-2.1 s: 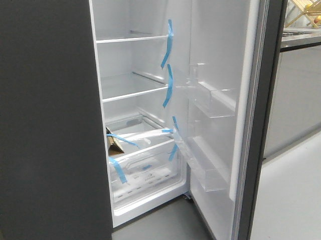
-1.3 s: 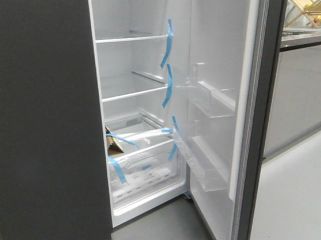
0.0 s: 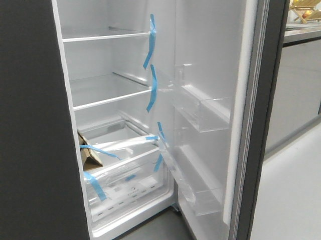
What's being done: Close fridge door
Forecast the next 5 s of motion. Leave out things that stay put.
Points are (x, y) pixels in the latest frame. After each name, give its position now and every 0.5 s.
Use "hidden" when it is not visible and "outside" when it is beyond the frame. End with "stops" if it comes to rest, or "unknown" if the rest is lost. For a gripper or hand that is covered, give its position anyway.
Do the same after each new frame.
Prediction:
dark gray fridge door: (223, 114) (230, 115) (240, 116) (245, 119) (247, 121) stops

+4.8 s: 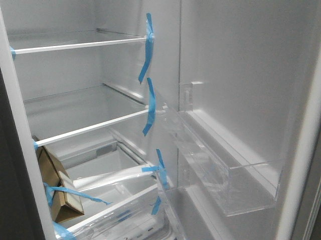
dark gray fridge door: (247, 121) (247, 121) (247, 121) (247, 121) (247, 121) (247, 121) (247, 121) (246, 121) (237, 121) (206, 120) (169, 119)

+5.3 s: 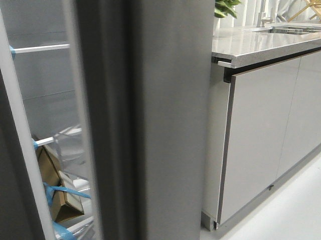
dark gray fridge door: (143, 118) (136, 117) (128, 116) (122, 116) (117, 116) (113, 116) (107, 116) (101, 116) stops

